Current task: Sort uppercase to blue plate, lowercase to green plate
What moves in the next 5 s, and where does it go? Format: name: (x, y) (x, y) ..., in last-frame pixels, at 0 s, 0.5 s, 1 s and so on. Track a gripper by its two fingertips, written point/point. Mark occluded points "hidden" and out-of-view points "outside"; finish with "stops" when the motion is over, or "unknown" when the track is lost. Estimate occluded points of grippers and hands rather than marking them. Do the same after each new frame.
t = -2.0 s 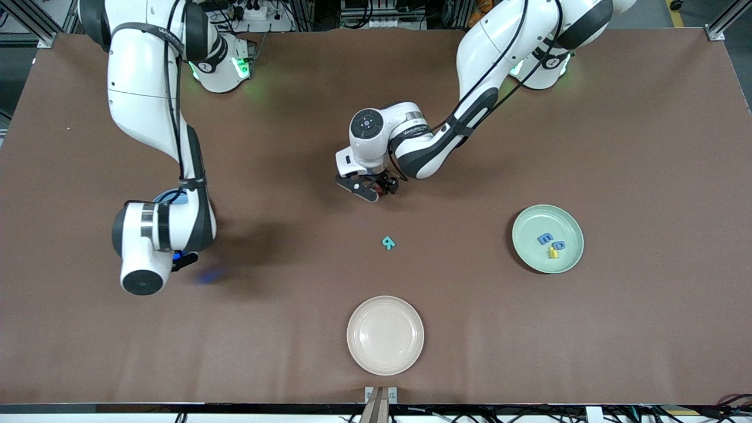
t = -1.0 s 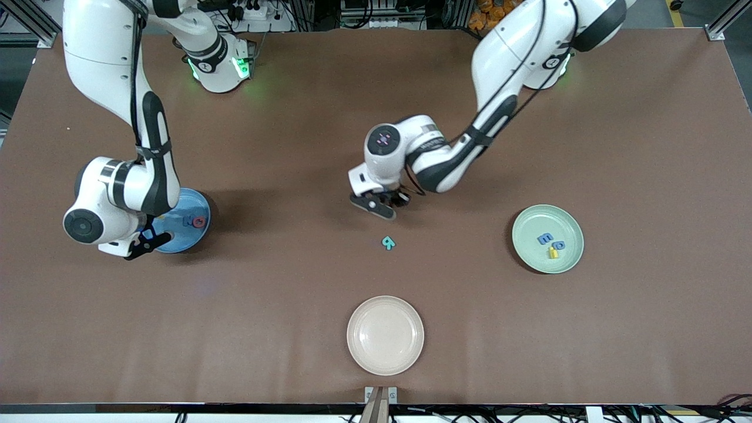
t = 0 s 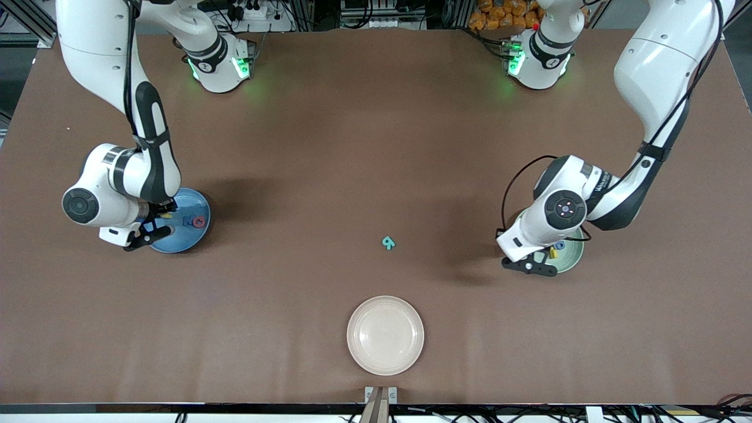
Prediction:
robot's left gripper: (508, 246)/(518, 247) (539, 234)/(549, 235) (537, 231)/(563, 232) (578, 208)/(622, 204) (638, 192)/(684, 184) (663, 179)/(713, 173) (659, 177)/(708, 172) (646, 177)/(693, 173) (630, 173)/(677, 171) stops
robot's right gripper: (160, 214)/(173, 209) (160, 215)/(179, 207) (168, 216)/(189, 208) (182, 211)/(206, 208) (225, 210)/(255, 210) (240, 208)/(273, 210) (281, 208)/(314, 213) (323, 213)/(354, 221) (345, 218)/(376, 223) (356, 227)/(386, 232) (362, 234)/(389, 240)

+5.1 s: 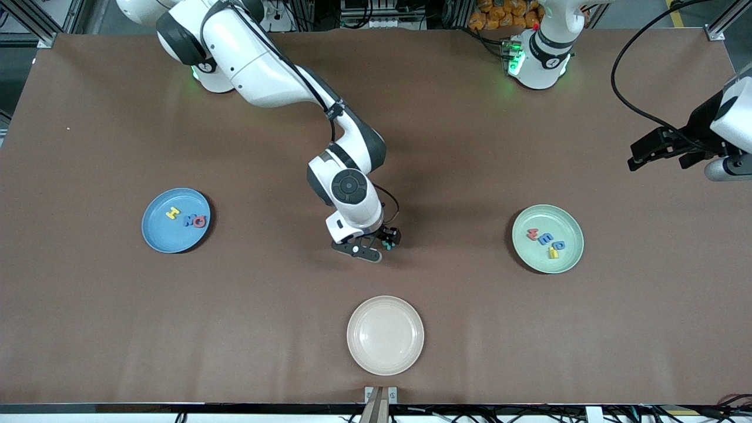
robot's left gripper: (632, 167)/(679, 164) (632, 167)/(679, 163) (641, 163)/(689, 158) (653, 158)/(700, 153) stops
robot's right gripper: (363, 234)/(390, 242) (365, 234)/(391, 248) (370, 235)/(395, 249) (371, 235)/(393, 252) (367, 235)/(391, 249) (376, 237)/(404, 242) (380, 246)/(408, 240) (376, 259)/(406, 246) (376, 258)/(404, 242) (384, 246)/(410, 228) (388, 242)/(411, 224)

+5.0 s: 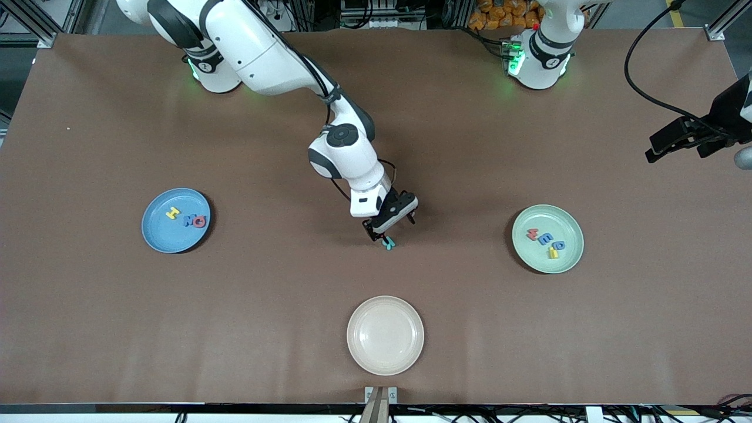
teal letter R: (388, 243) (388, 243) (388, 243) (388, 243) (389, 243) (385, 247) (377, 251) (370, 250) hidden hidden hidden
robot's right gripper: (388, 242)/(411, 224) (381, 251)/(402, 232) (381, 252)/(400, 236) (385, 251)/(398, 240) (389, 250)/(395, 244) (387, 252)/(394, 246) (375, 260)/(382, 254) (362, 251)/(369, 246) (332, 236)/(339, 230) (278, 221)/(285, 215) (240, 217)/(248, 212)

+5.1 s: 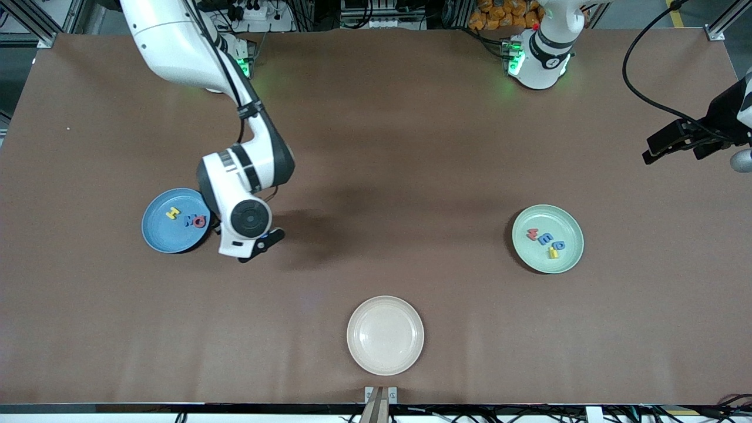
robot's right gripper: (230, 218)/(238, 212) (184, 222)/(192, 216) (177, 217)/(186, 212) (178, 209)/(185, 204) (178, 209)/(186, 203) (178, 209)/(190, 201) (154, 202)/(169, 195) (112, 185)/(140, 177) (61, 169)/(106, 164) (36, 162)/(85, 158) (34, 167)/(79, 164)

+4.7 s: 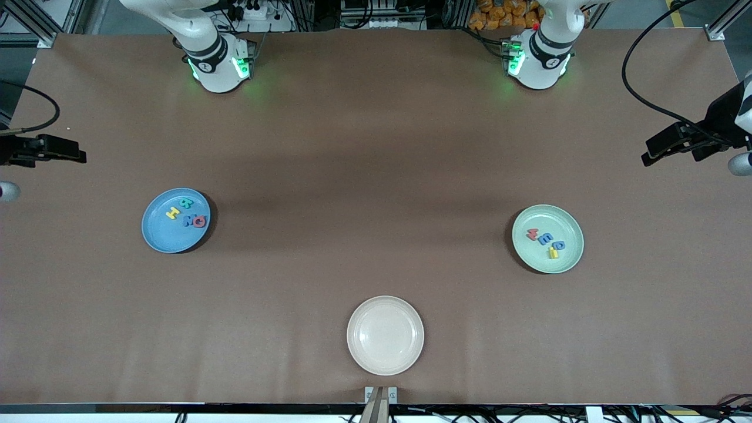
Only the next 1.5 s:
robot's left gripper: (646, 162)/(692, 157) (646, 162)/(693, 157) (647, 160)/(695, 154) (646, 145)/(699, 140)

